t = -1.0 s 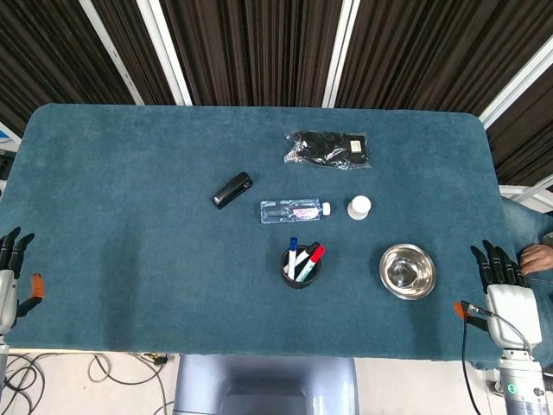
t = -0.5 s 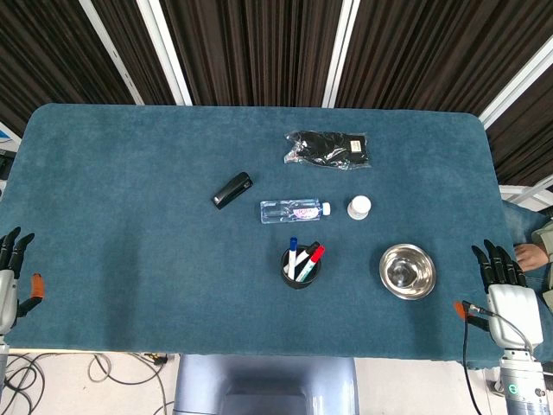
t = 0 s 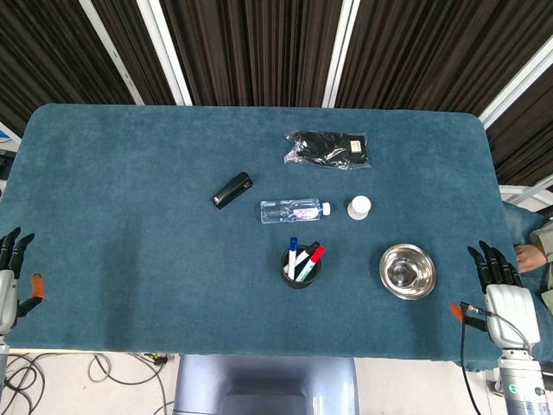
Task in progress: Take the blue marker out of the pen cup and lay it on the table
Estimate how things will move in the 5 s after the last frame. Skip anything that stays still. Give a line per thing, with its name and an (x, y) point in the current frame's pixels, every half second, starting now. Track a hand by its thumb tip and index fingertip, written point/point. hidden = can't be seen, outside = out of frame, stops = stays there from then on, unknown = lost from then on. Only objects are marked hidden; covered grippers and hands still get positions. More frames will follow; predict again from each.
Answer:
blue-capped marker: (292, 259) (292, 259) (292, 259) (292, 259) (292, 259) (292, 259) (292, 259) (292, 259) (292, 259) (292, 258) (298, 247)
right robot hand: (451, 304)/(468, 247) (428, 297)/(441, 234) (369, 264)/(363, 206) (326, 252)/(313, 208) (304, 254)/(293, 224) (294, 255)/(287, 235) (290, 258)/(288, 240) (294, 255)/(290, 240) (293, 254)/(290, 242) (293, 253)/(292, 241) (300, 243)/(300, 229)
human hand: (516, 251)/(516, 268) (517, 255)/(519, 273) (517, 254)/(519, 273) (517, 255)/(520, 275) (517, 255)/(521, 274) (517, 254)/(520, 275) (518, 255)/(521, 276) (518, 255)/(520, 274) (518, 256)/(523, 278) (518, 256)/(523, 277) (517, 254)/(521, 273)

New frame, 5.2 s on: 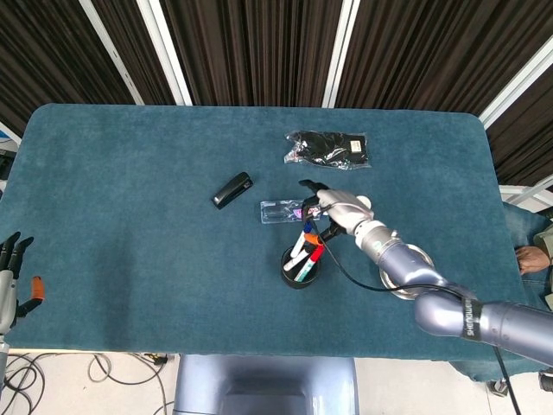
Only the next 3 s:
blue-capped marker: (302, 239) (334, 208) (358, 234) (357, 251) (335, 245) (335, 237) (335, 237)
right robot hand: (305, 236)/(305, 222) (336, 207)/(339, 195) (360, 232)/(362, 220) (362, 249)/(361, 224) (360, 234)/(358, 174) (413, 257)/(417, 195) (442, 293)/(452, 232)

